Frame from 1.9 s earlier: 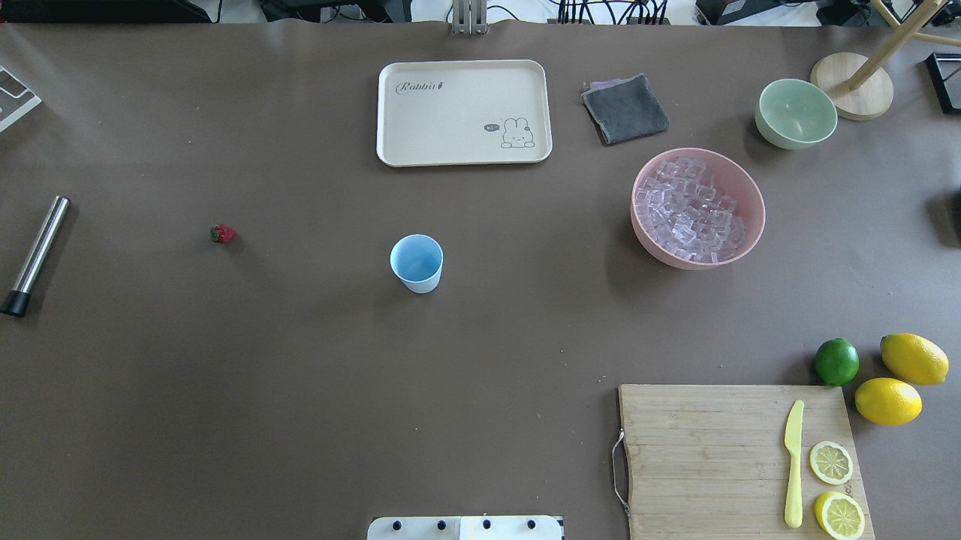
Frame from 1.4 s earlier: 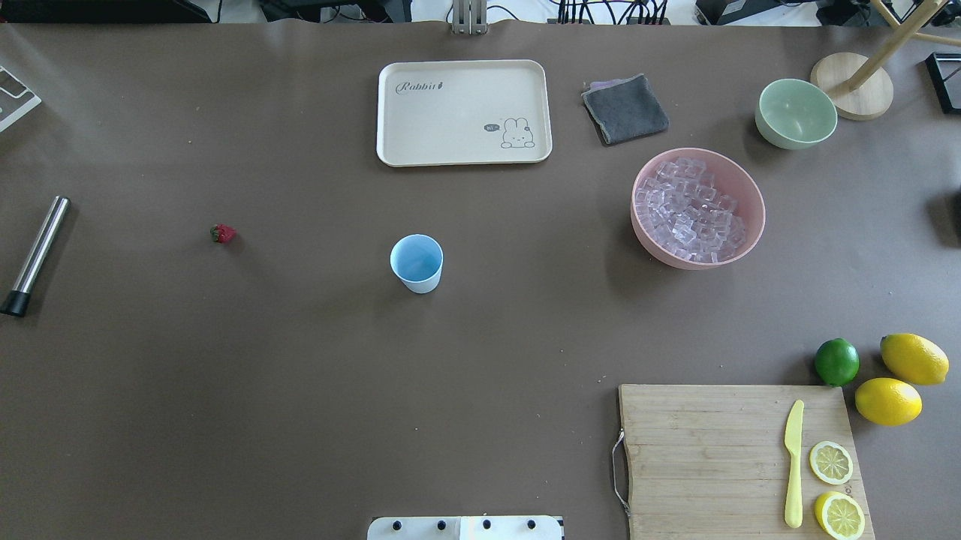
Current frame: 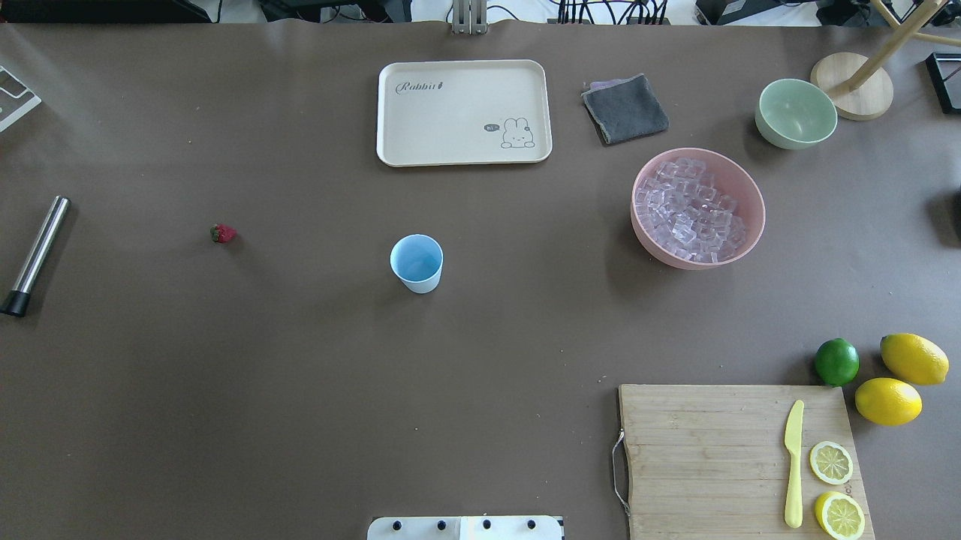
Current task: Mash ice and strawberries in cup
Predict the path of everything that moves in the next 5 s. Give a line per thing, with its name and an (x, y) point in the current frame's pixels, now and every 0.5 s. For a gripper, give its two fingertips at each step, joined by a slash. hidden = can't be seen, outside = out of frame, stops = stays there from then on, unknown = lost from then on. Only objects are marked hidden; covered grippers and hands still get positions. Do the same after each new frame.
robot's right gripper: outside outside outside outside (761, 139)/(816, 144) (671, 195)/(726, 201) (667, 229)/(722, 233) (654, 230)/(709, 233) (654, 228)/(706, 231) (662, 229)/(693, 231) (663, 225)/(679, 226)

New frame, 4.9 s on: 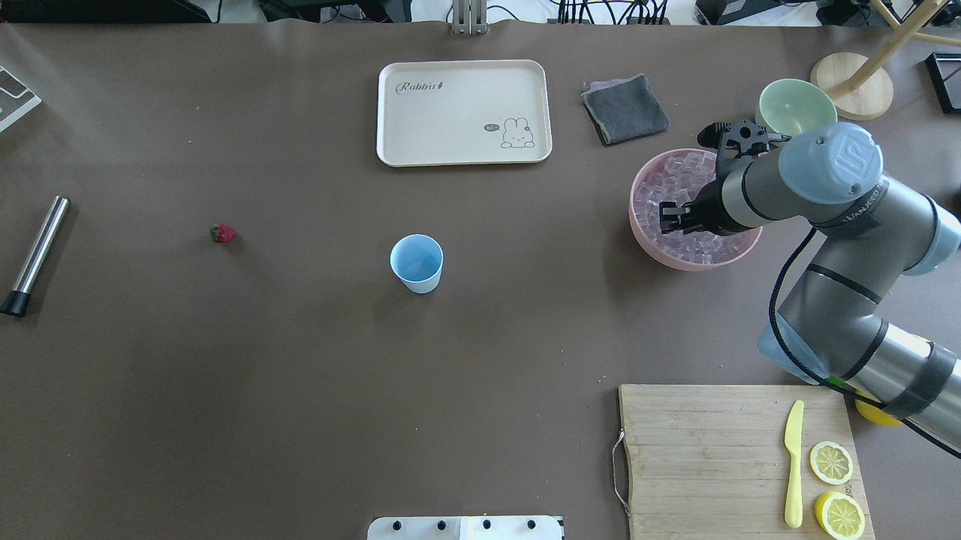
clear ice cube: (682, 234) (690, 222) hidden hidden hidden hidden hidden (416, 272) stops
robot's right gripper: (663, 226)/(680, 227) (668, 215)/(684, 216) (619, 177)/(638, 179) (491, 204)/(511, 205) (409, 251)/(428, 251) (397, 255)/(416, 255) (395, 248)/(414, 248) (402, 240)/(423, 240) (399, 218)/(456, 220) (532, 208)/(584, 203) (629, 229)/(676, 212)

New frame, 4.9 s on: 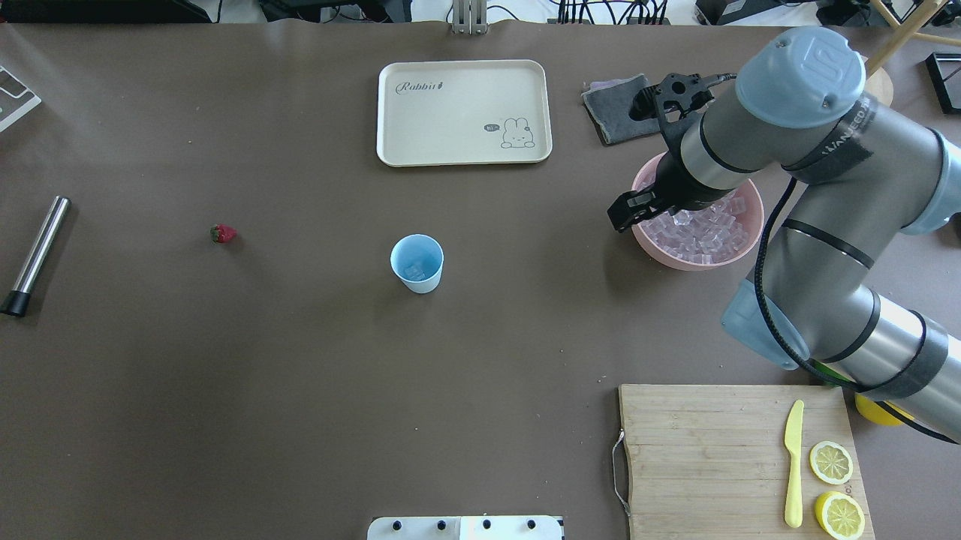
robot's right gripper: (617, 226)/(664, 210) (663, 225)/(706, 212) (696, 173)/(742, 170) (704, 155)/(751, 161) (696, 148)/(741, 154) (690, 148)/(728, 153) (688, 147)/(725, 152) (687, 151)/(724, 157) (685, 153)/(718, 159) (683, 157)/(715, 162) (689, 159)/(710, 163)

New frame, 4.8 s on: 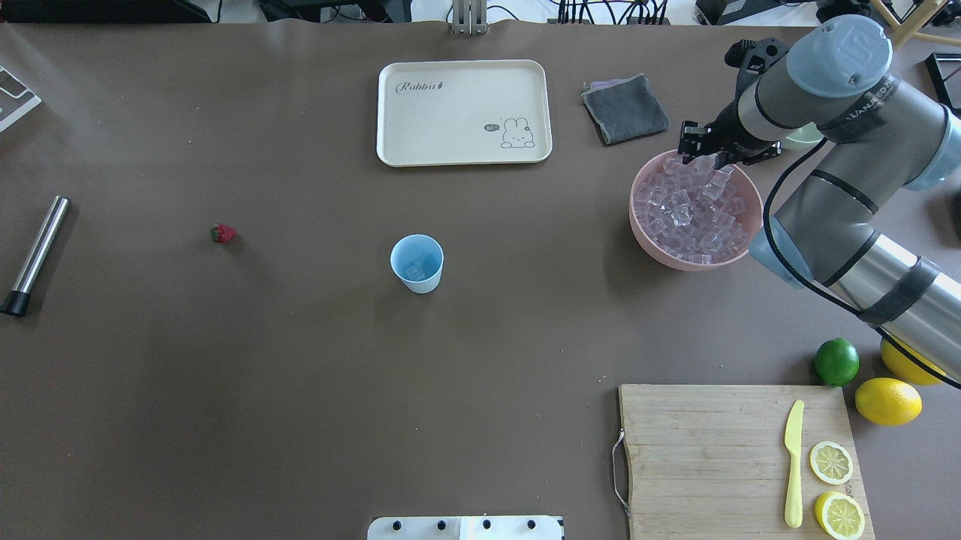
clear ice cube: (703, 164) (689, 161) (676, 157) (662, 155) (489, 213) hidden hidden hidden (414, 270) stops
robot's right gripper: (685, 158)/(714, 163) (692, 161)/(706, 163) (692, 155)/(706, 157) (651, 150)/(666, 153) (482, 203)/(498, 207) (386, 249)/(401, 254) (395, 232)/(411, 236) (417, 233)/(432, 236) (411, 239)/(437, 245) (447, 201)/(509, 209) (585, 208)/(647, 202)

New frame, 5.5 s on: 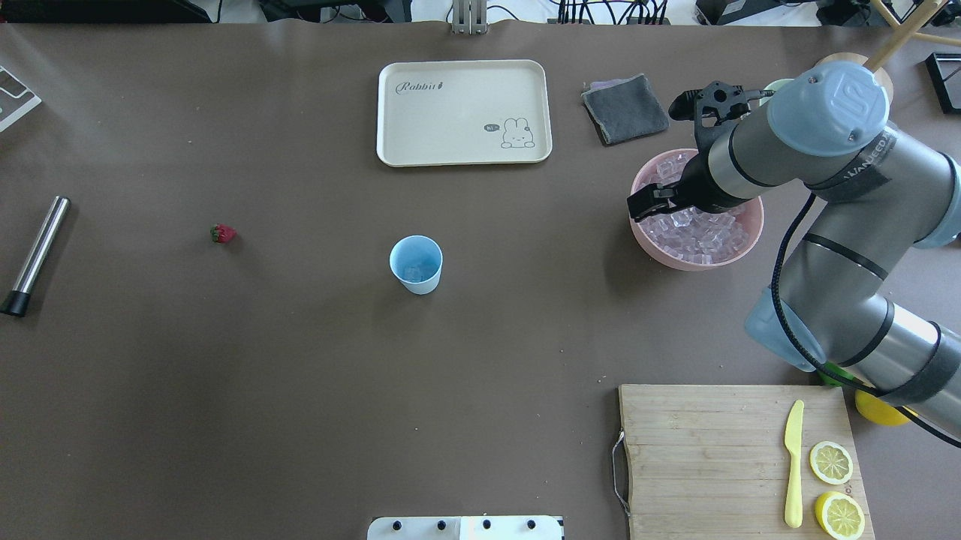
robot's right gripper: (636, 215)/(692, 207) (646, 221)/(702, 214) (653, 230)/(702, 223) (675, 243)/(721, 238) (683, 248)/(730, 244) (683, 250)/(728, 247) (684, 250)/(717, 247) (685, 250)/(713, 248) (681, 254)/(708, 253) (683, 255)/(703, 254) (683, 252)/(698, 251)

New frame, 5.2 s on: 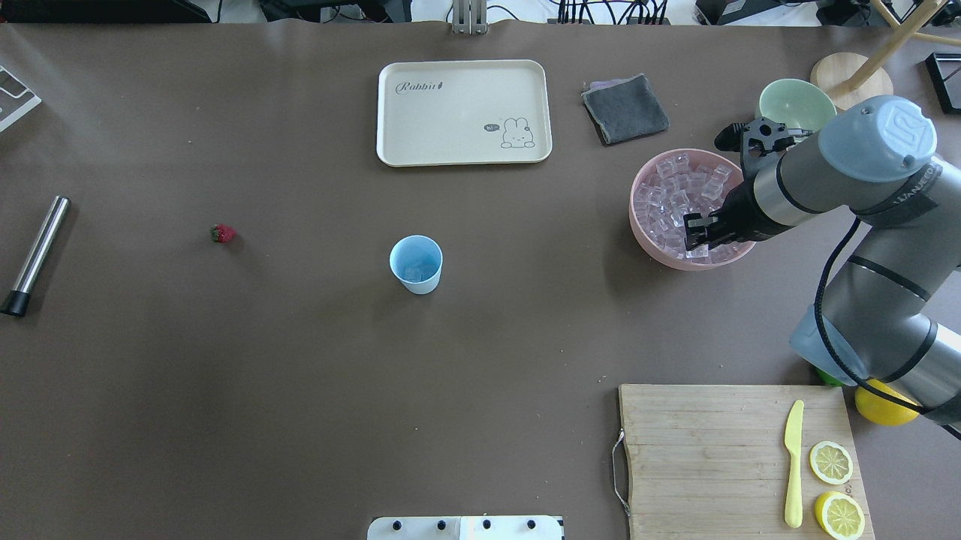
clear ice cube: (700, 251) (635, 238) (569, 224) (504, 212) (465, 222) (429, 231) (425, 231) (418, 235) (415, 249) (417, 267) (417, 267)
robot's left gripper: outside outside/(11, 166) (94, 158)/(142, 175) (170, 183)/(218, 199) (193, 194)/(240, 209) (205, 203)/(251, 219) (207, 205)/(253, 221) (211, 205)/(257, 221) (212, 204)/(258, 220) (211, 206)/(256, 222) (204, 211)/(249, 226)
robot's right gripper: (688, 243)/(703, 242) (704, 178)/(720, 180) (612, 166)/(630, 169) (499, 201)/(518, 205) (432, 222)/(451, 226) (425, 222)/(442, 226) (420, 218)/(437, 222) (412, 222)/(429, 226) (408, 237)/(425, 240) (415, 240)/(431, 243) (418, 238)/(434, 241)

